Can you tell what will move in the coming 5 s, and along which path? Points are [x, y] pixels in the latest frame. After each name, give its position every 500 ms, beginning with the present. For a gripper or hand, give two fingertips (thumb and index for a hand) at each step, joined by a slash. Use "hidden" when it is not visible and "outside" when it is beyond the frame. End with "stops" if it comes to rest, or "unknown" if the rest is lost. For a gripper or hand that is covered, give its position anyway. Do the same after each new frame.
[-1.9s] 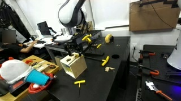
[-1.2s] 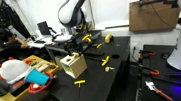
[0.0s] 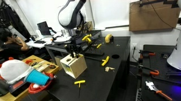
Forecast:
yellow T-handle hex key: [74, 58] [75, 57] [76, 52] [77, 46] [75, 46] [75, 48] [76, 49] [76, 51] [77, 54] stops
human hand: [17, 38]/[16, 36] [25, 39]/[26, 37] [40, 42]/[42, 40] [43, 43]/[45, 41] stops
gripper: [77, 57]/[73, 57] [76, 57]/[75, 57] [77, 52]/[77, 52] [76, 45]/[76, 45] [75, 47]/[75, 47] [74, 47]/[73, 47] [75, 47]/[75, 47] [76, 50]/[75, 50] [75, 50]/[74, 50] [74, 49]/[73, 49] [76, 48]/[70, 51]

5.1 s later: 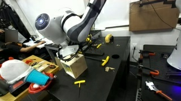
yellow T-handle hex key: [77, 55] [77, 55] [77, 55] [77, 55] [77, 55] [77, 55] [77, 55] [76, 53] [74, 52] [75, 48] [80, 38]
gripper: [77, 48]/[69, 51] [75, 44]/[65, 48] [74, 40]/[65, 44] [76, 43]/[69, 46] [79, 50]/[76, 53] [81, 52]/[80, 53] [80, 54]/[80, 52] [78, 54]/[78, 54] [77, 53]/[76, 53] [76, 46]/[75, 46] [80, 35]/[80, 36]

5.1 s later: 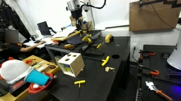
yellow T-handle hex key: [81, 36] [89, 34] [93, 35] [97, 37] [95, 39] [94, 39] [94, 41] [94, 43] [94, 44] stops
gripper: [82, 33]/[82, 34] [90, 31]/[90, 32] [95, 32]/[95, 33] [98, 34]/[98, 35] [96, 35]/[95, 36] [95, 37]/[93, 37] [96, 39]/[94, 40] [97, 40]/[95, 41] [97, 42]/[95, 43] [95, 42]/[94, 43] [95, 42]/[94, 43]

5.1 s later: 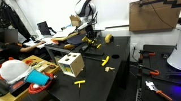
yellow T-handle hex key: [93, 45] [93, 44] [92, 43] [94, 40] [95, 39] [96, 39] [98, 35] [97, 37] [96, 40] [95, 44] [93, 44]
human hand: [43, 43]/[45, 41] [43, 43]/[45, 41] [43, 43]/[45, 41] [43, 43]/[45, 41] [43, 43]/[45, 41] [42, 42]/[45, 41] [37, 43]/[39, 41] stops
gripper: [95, 43]/[94, 43] [94, 42]/[93, 43] [94, 39]/[93, 39] [96, 37]/[95, 37] [97, 37]/[96, 37] [98, 35]/[96, 36] [99, 32]/[98, 32] [99, 34]/[97, 34] [98, 39]/[96, 39] [97, 41]/[95, 41] [94, 41]/[93, 42]

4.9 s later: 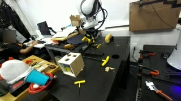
yellow T-handle hex key: [93, 44] [93, 44] [93, 45] [95, 45] [97, 46] [97, 46] [96, 46] stops
gripper: [95, 41]/[93, 41] [94, 41]/[92, 42] [94, 41]/[93, 42] [97, 43]/[96, 44] [99, 43]/[98, 44] [99, 44]/[98, 45] [98, 43]/[96, 44] [96, 44]/[95, 45] stops

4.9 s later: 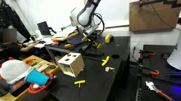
human hand: [37, 43]/[40, 41] [37, 43]/[39, 42] [36, 43]/[39, 42] [36, 43]/[39, 42] [36, 43]/[38, 41] [35, 43]/[37, 41] [36, 43]/[38, 41] [36, 43]/[38, 41] [37, 42]/[39, 41] [42, 43]/[45, 42] [42, 43]/[44, 42]
gripper: [96, 43]/[95, 44] [96, 43]/[95, 44] [97, 44]/[96, 45] [97, 45]/[96, 46] [98, 44]/[94, 47] [97, 41]/[91, 47] [96, 39]/[89, 44] [95, 33]/[87, 37] [98, 21]/[91, 23] [101, 11]/[94, 12] [100, 12]/[94, 12]

